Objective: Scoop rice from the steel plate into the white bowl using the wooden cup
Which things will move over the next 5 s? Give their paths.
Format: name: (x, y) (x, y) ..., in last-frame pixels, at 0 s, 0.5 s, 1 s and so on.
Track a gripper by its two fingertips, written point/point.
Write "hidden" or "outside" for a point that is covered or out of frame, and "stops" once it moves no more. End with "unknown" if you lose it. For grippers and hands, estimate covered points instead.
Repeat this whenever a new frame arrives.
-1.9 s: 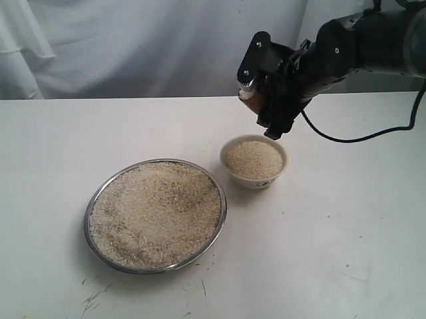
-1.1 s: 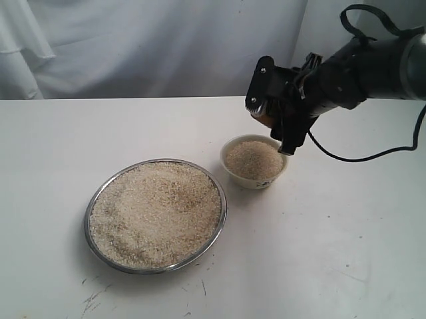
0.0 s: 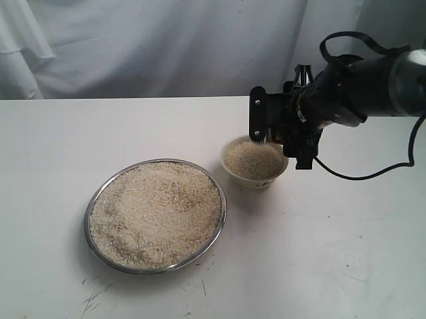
brown wooden cup: (275, 130) (272, 136) (272, 134) (273, 132) (272, 130) (272, 126) (270, 123) (265, 119) stops
robot's right gripper: (291, 145)/(291, 105) (288, 153)/(284, 114) (290, 147)/(287, 108) (293, 140)/(288, 101) (297, 138)/(289, 99) (302, 136)/(290, 98) (301, 131)/(287, 93) (294, 125)/(277, 89) (291, 121)/(271, 86) (295, 123)/(274, 90) (296, 120)/(273, 87)

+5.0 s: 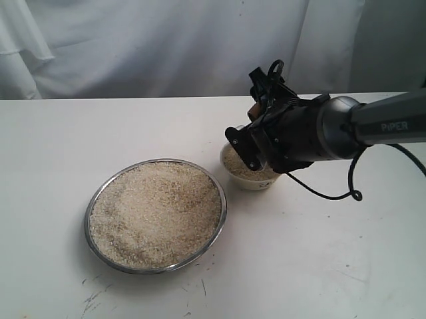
brown wooden cup: (264, 119) (264, 118) (263, 116) (262, 101) (248, 98) (195, 122) (168, 134) (155, 149) (160, 165) (165, 172) hidden
robot's right gripper: (296, 120)/(273, 87) (297, 118)/(272, 85) (293, 115)/(263, 87) (288, 114)/(277, 72) (276, 120)/(287, 76) (202, 140)/(209, 93) (189, 161)/(176, 115) (184, 160)/(169, 117) (194, 166)/(180, 126) (205, 164)/(188, 124) (203, 167)/(179, 131)

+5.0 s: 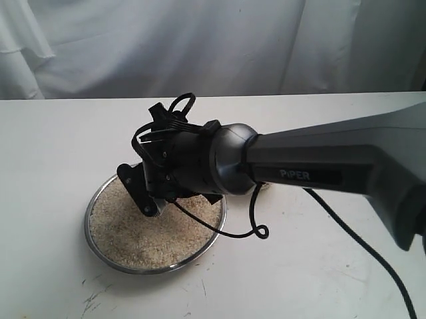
robot's right gripper: (203, 167)/(179, 131) (201, 179)/(178, 146) (196, 184)/(172, 151) (189, 198)/(165, 165) (182, 210)/(161, 174) (179, 212)/(160, 175) (172, 214)/(155, 176) (168, 214)/(155, 174) (166, 212)/(158, 172) (163, 212)/(159, 171) (161, 212)/(157, 171)

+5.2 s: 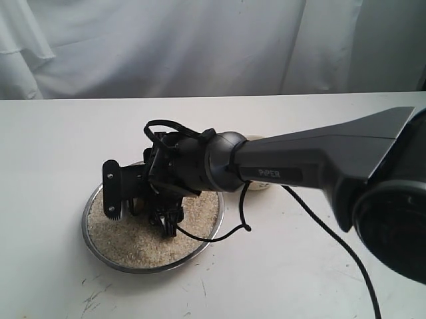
brown wooden cup: (142, 197) (142, 193) (154, 187) (166, 171) (189, 150) (223, 130) (247, 125) (261, 127) (276, 129) (277, 132) (274, 132)
robot's right gripper: (160, 212)/(157, 172) (157, 211)/(158, 170) (165, 206)/(169, 164) (170, 185)/(177, 142) (189, 169)/(198, 126) (229, 149)/(240, 108) (263, 139)/(274, 100) (287, 141)/(295, 100) (302, 144)/(306, 103) (297, 153)/(296, 112) (297, 147)/(293, 106)

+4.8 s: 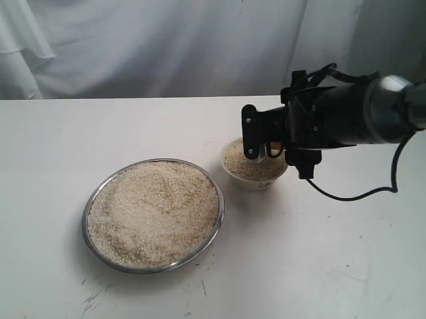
brown wooden cup: (274, 134) (273, 130) (268, 128) (267, 122) (269, 120) (267, 119) (266, 116) (267, 115) (265, 114) (263, 112) (257, 98)
robot's right gripper: (299, 146)/(296, 105) (299, 145)/(293, 105) (296, 141)/(286, 102) (295, 132)/(281, 94) (299, 129)/(283, 92) (297, 125)/(280, 88) (300, 118)/(280, 82) (301, 117)/(279, 83) (298, 116)/(271, 84) (295, 115)/(267, 84) (286, 114)/(282, 68)

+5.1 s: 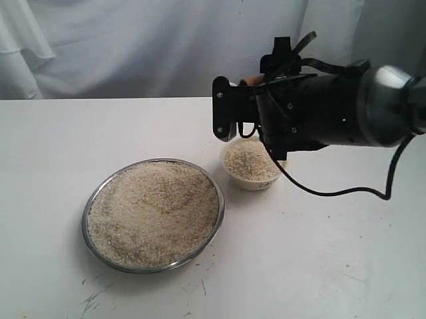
brown wooden cup: (256, 94) (277, 113) (306, 140) (318, 153) (289, 191) (281, 208) (272, 213) (269, 211) (264, 215) (258, 221) (257, 217)
robot's right gripper: (278, 118)/(279, 72) (265, 153)/(294, 111) (290, 173)/(326, 137) (297, 182)/(332, 151) (268, 221)/(292, 184) (262, 239)/(280, 199) (257, 247)/(271, 206) (254, 242)/(268, 202) (250, 245)/(262, 205) (245, 254)/(256, 214) (243, 252)/(255, 214)

